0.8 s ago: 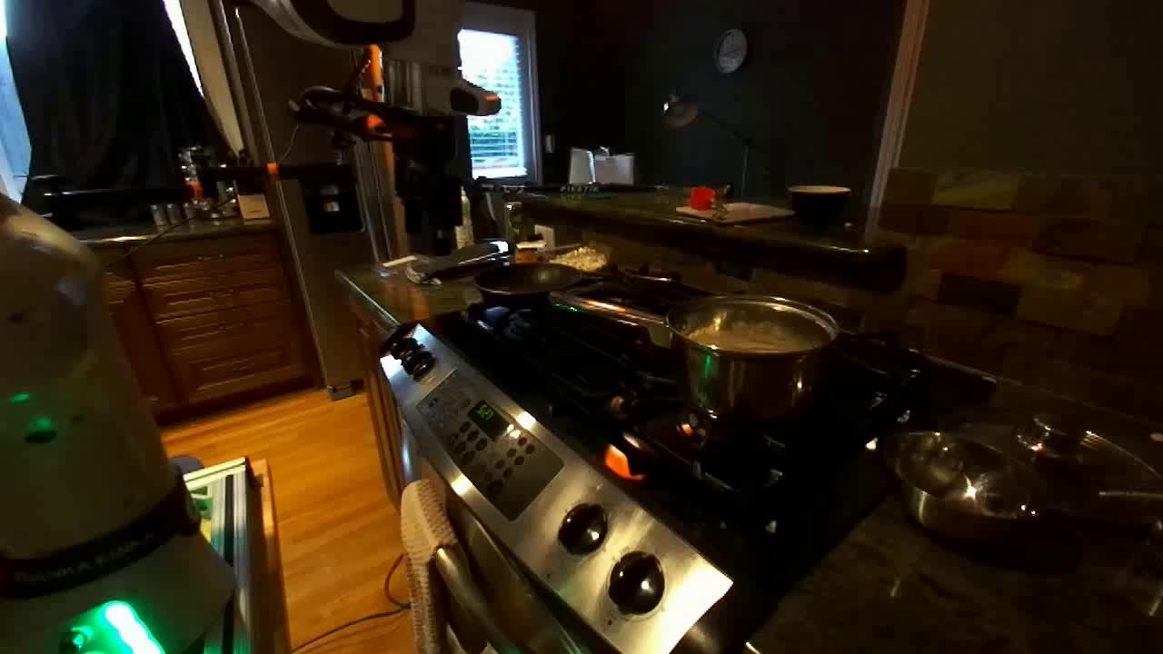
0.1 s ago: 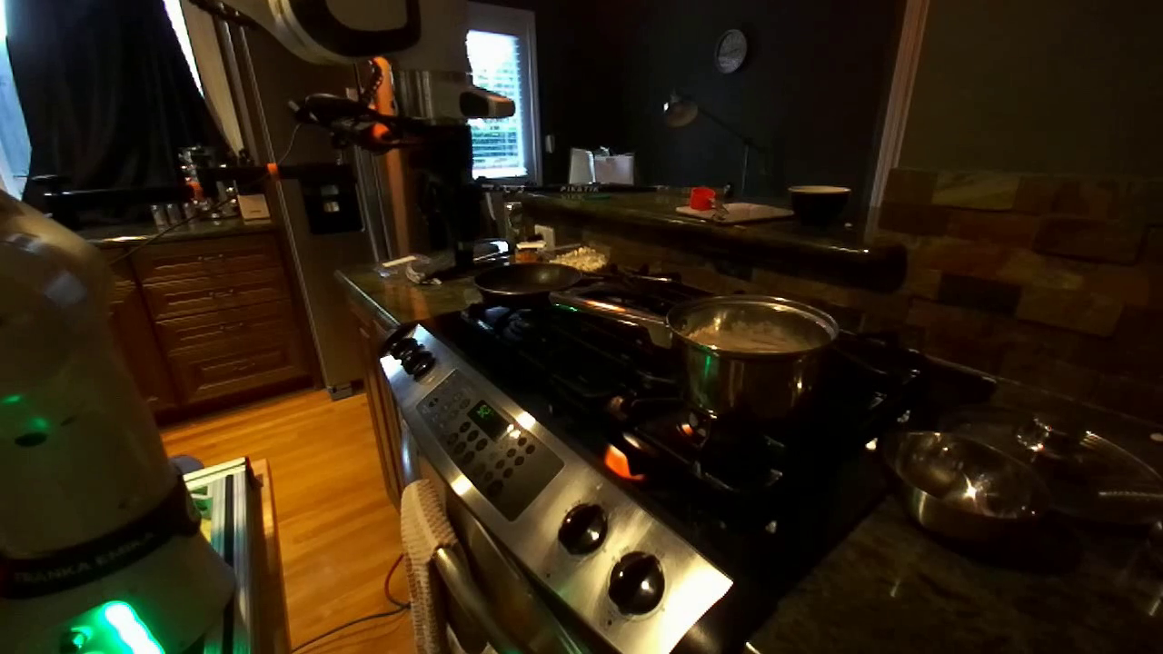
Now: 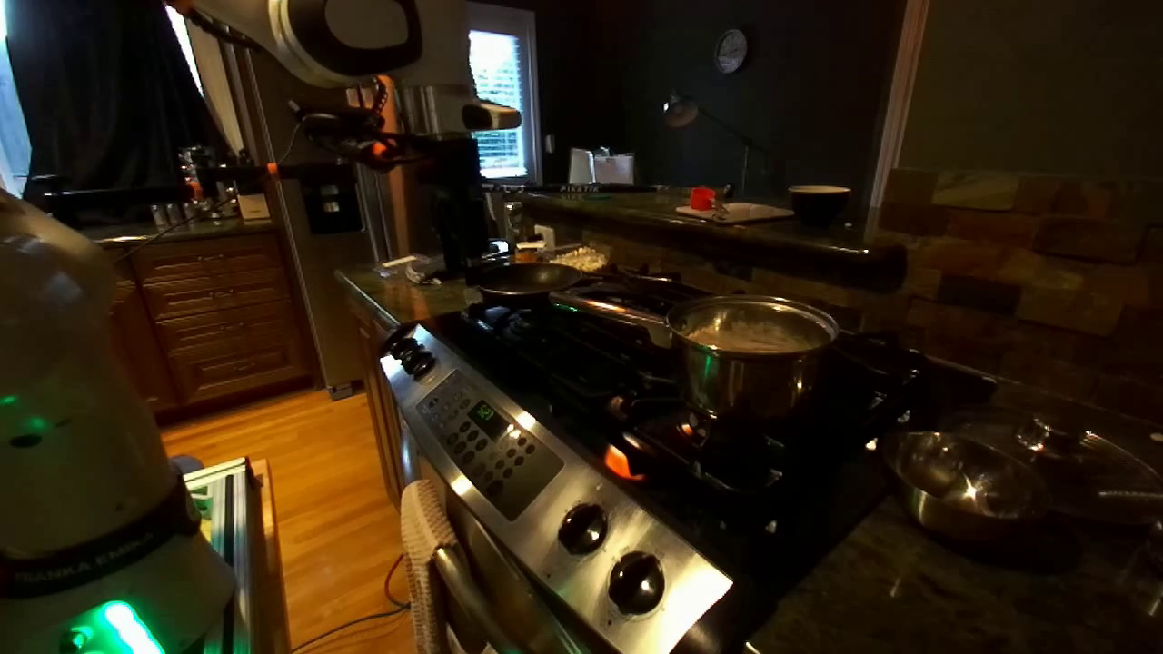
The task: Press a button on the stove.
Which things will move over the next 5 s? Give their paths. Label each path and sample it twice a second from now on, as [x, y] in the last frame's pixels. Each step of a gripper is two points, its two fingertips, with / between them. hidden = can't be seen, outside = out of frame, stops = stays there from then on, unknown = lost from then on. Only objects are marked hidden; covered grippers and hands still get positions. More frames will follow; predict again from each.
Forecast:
gripper: [477, 282]/[455, 267] [450, 347]/[445, 340] [438, 352]/[438, 352] [438, 360]/[438, 360] [435, 391]/[435, 390] [443, 415]/[442, 415] [452, 424]/[452, 423] [456, 429]/[456, 429] [457, 430]/[457, 430] [458, 429]/[458, 429] [464, 421]/[464, 421]

